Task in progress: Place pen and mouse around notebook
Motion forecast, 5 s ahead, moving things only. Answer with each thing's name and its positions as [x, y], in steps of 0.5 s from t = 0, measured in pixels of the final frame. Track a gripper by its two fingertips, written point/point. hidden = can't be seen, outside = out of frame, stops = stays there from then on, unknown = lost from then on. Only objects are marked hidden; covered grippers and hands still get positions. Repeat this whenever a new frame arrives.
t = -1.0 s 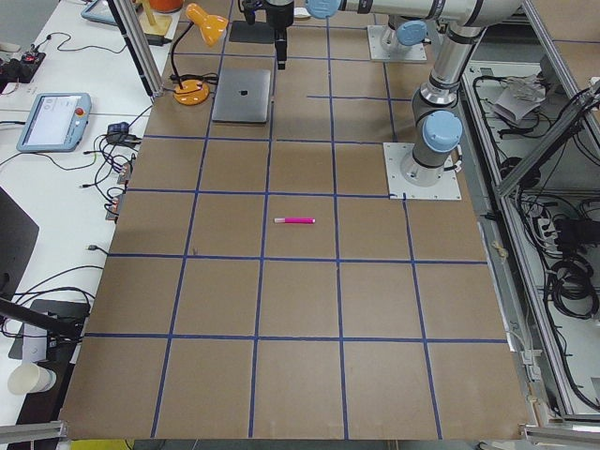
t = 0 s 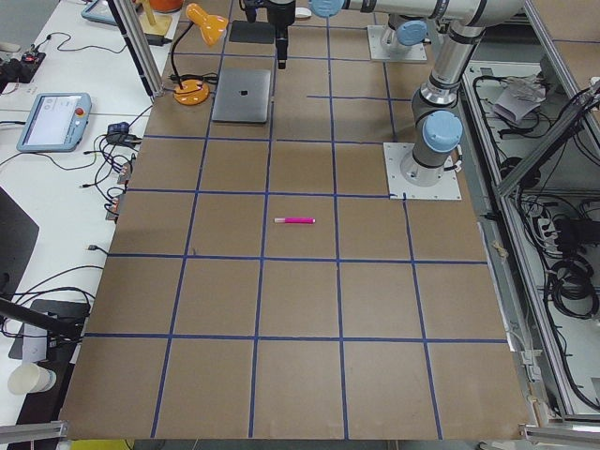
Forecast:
pink pen: [294, 220] [294, 220] [294, 220] [294, 220] [294, 220] [294, 221] [290, 199] [284, 149] [283, 109] [292, 100] [297, 96]
white computer mouse: [299, 13] [299, 13] [299, 13] [299, 13] [299, 13] [299, 13] [297, 9] [281, 5] [261, 13] [259, 24] [259, 30]
right gripper: [282, 68]/[282, 62] [284, 120]/[284, 112] [286, 169]/[286, 161] [286, 194]/[286, 185] [285, 219]/[285, 209] [284, 227]/[284, 219] [281, 203]/[280, 197] [279, 155]/[277, 150] [281, 114]/[277, 113] [292, 105]/[288, 104] [299, 99]/[291, 97]
left gripper: outside outside outside outside [300, 15]/[299, 8] [300, 15]/[299, 8] [298, 11]/[297, 5] [282, 9]/[281, 3] [260, 17]/[259, 9] [258, 27]/[257, 20] [256, 32]/[255, 25]

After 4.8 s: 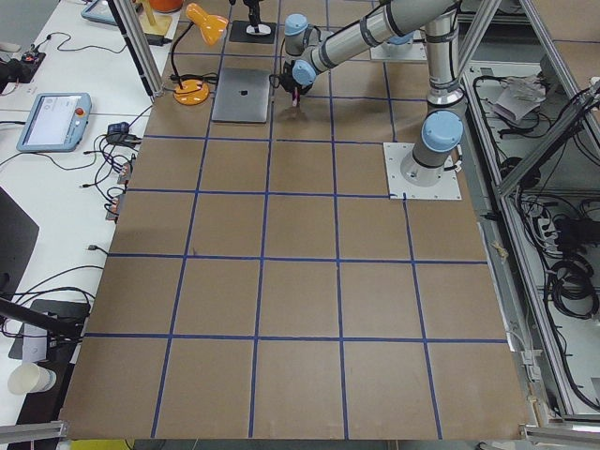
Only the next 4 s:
right gripper: [298, 100]/[293, 99] [301, 97]/[289, 95] [298, 92]/[286, 89] [292, 86]/[285, 81] [286, 80]/[284, 73] stops

